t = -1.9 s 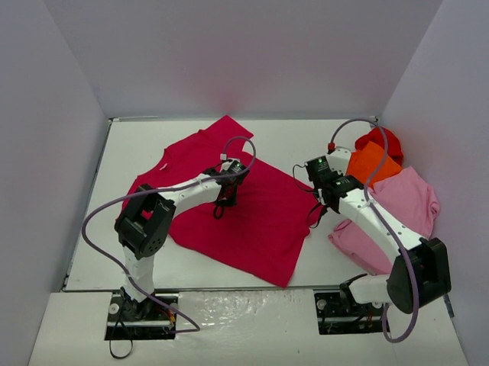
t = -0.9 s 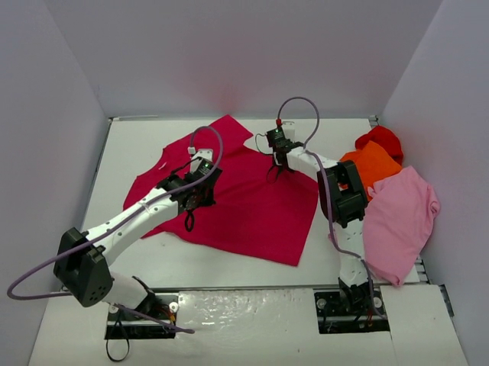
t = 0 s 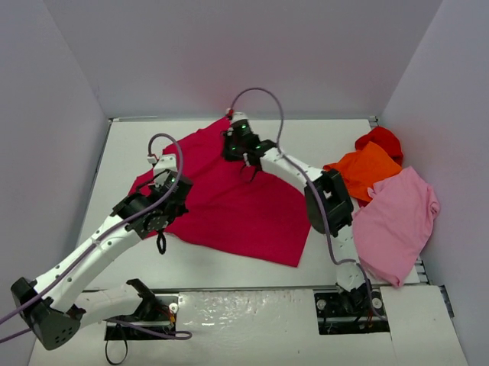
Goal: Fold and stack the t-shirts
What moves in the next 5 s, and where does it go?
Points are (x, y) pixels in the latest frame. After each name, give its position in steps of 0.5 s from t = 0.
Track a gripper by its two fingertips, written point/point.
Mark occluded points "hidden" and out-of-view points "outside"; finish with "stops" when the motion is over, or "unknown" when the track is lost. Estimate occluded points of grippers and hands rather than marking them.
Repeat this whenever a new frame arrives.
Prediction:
crimson t-shirt: (227, 195) (227, 195) (224, 197) (223, 200) (221, 203) (212, 216) (223, 219) (231, 217) (231, 217) (230, 217) (226, 216)
robot's left gripper: (175, 203)/(175, 203) (139, 220)/(139, 220) (123, 233)/(124, 232) (116, 241)/(125, 237) (133, 247)/(147, 242) (134, 235)/(149, 230) (169, 211)/(174, 210) (189, 196)/(189, 196) (195, 190)/(195, 190) (184, 193)/(184, 193) (164, 194)/(164, 194)
robot's right gripper: (221, 155)/(221, 155) (164, 194)/(164, 194) (145, 238)/(145, 238) (158, 208)/(158, 208) (172, 199)/(172, 199) (171, 230)/(171, 230) (188, 223)/(201, 217) (286, 173)/(286, 173) (285, 188)/(285, 188) (293, 185)/(293, 185) (298, 183)/(298, 183)

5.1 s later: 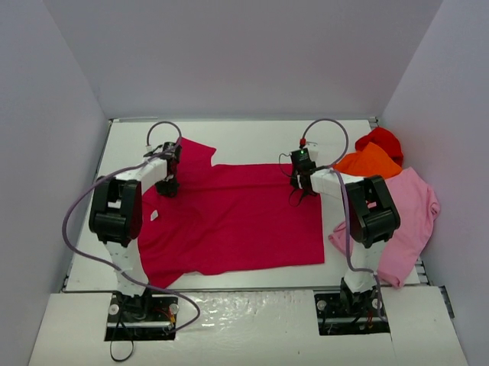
crimson t-shirt: (225, 216) (223, 215) (223, 215) (212, 217) (206, 221) (206, 221) (206, 221) (206, 221) (208, 217) (218, 201) (221, 193)
robot's left gripper: (165, 194)/(166, 194) (163, 180)/(170, 176) (109, 209)/(116, 203) (116, 233)/(124, 226) (132, 236)/(149, 225) (165, 201)/(167, 201) (170, 201)/(170, 201) (172, 207)/(172, 207) (174, 199)/(174, 199) (176, 177)/(176, 177) (171, 157)/(171, 157)
robot's right gripper: (298, 183)/(298, 183) (271, 180)/(271, 180) (178, 246)/(178, 246) (153, 250)/(153, 250) (142, 255)/(155, 243) (218, 163)/(218, 163) (274, 193)/(274, 193) (285, 205)/(285, 205) (283, 191)/(283, 191) (290, 172)/(290, 172) (290, 156)/(290, 156)

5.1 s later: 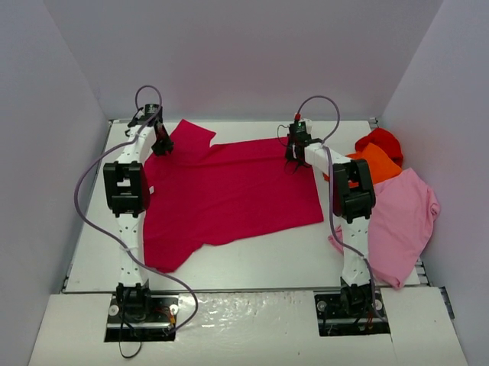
crimson t-shirt: (222, 192) (222, 192) (222, 192) (224, 189) (224, 180) stops
robot's left gripper: (169, 153)/(170, 152) (163, 156)/(163, 156) (184, 205)/(184, 205) (190, 201)/(190, 201) (185, 180)/(185, 180) (175, 174)/(175, 174) (172, 199)/(172, 199) (165, 207)/(165, 207) (153, 207)/(153, 207) (147, 177)/(149, 176) (128, 195)/(131, 193)
robot's right gripper: (288, 156)/(290, 157) (267, 159)/(267, 159) (269, 206)/(269, 206) (260, 208)/(260, 208) (251, 197)/(251, 197) (252, 196)/(252, 196) (292, 193)/(292, 193) (294, 188)/(294, 188) (301, 183)/(301, 183) (261, 178)/(283, 178) (177, 262)/(192, 252)

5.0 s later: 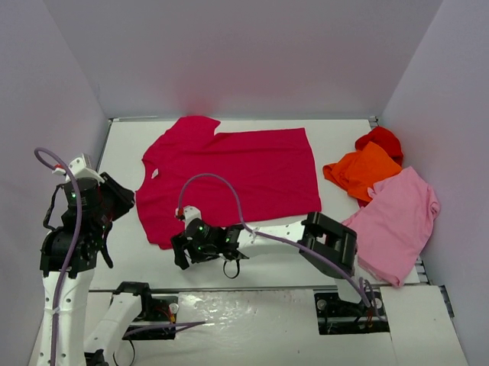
crimson t-shirt: (223, 178) (223, 178) (223, 178) (223, 178) (224, 177) (226, 174) (231, 169) stops
robot's left gripper: (128, 195)/(131, 193) (135, 221)/(138, 219) (139, 227)/(142, 225) (139, 229)/(142, 227) (136, 233)/(139, 231) (139, 237)/(142, 235) (141, 238)/(144, 236) stops
robot's right gripper: (177, 262)/(192, 252) (160, 260)/(175, 252) (160, 252)/(168, 249) (166, 243)/(172, 240) (169, 239)/(169, 239) (165, 208)/(165, 208) (174, 163)/(193, 163) (182, 183)/(182, 183) (173, 190)/(183, 187) (182, 190)/(192, 186) (187, 188)/(193, 186)

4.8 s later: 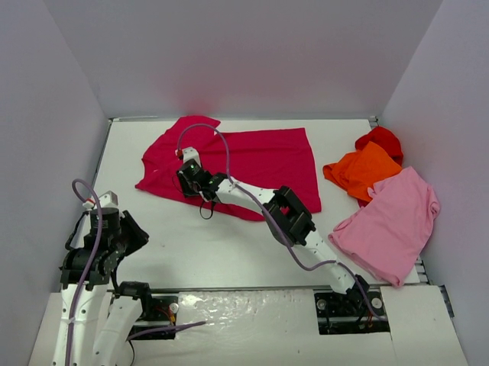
robot's left gripper: (143, 238)/(146, 236) (143, 238)/(146, 236) (143, 238)/(146, 236) (143, 238)/(146, 236) (143, 238)/(146, 236) (143, 237)/(147, 235) (151, 233)/(154, 231) (224, 216)/(227, 214) (272, 201)/(275, 200) (251, 203)/(255, 201) (255, 204)/(258, 202)
robot's right gripper: (185, 189)/(193, 186) (191, 187)/(191, 187) (195, 179)/(195, 179) (209, 149)/(209, 149) (220, 149)/(220, 149) (229, 149)/(229, 149) (252, 169)/(264, 168) (280, 199)/(291, 201) (286, 212)/(297, 215) (287, 212)/(299, 216) (289, 215)/(301, 218)

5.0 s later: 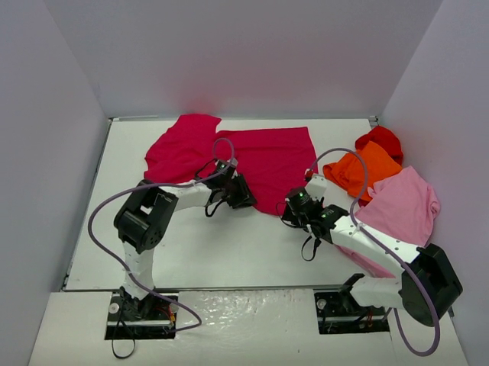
robot's left gripper: (253, 205)/(257, 203) (252, 207)/(256, 205) (245, 194)/(249, 192) (243, 200)/(247, 198) (246, 195)/(250, 193) (250, 191)/(254, 190) (247, 192)/(251, 191) (246, 194)/(250, 192) (247, 195)/(251, 194) (250, 193)/(250, 193) (247, 188)/(247, 188)
robot's right gripper: (288, 214)/(300, 218) (289, 217)/(301, 220) (289, 218)/(301, 221) (289, 218)/(301, 221) (290, 219)/(301, 222) (290, 220)/(302, 223) (289, 220)/(301, 222) (289, 221)/(301, 223) (289, 221)/(301, 224) (290, 224)/(300, 226) (292, 229)/(292, 229)

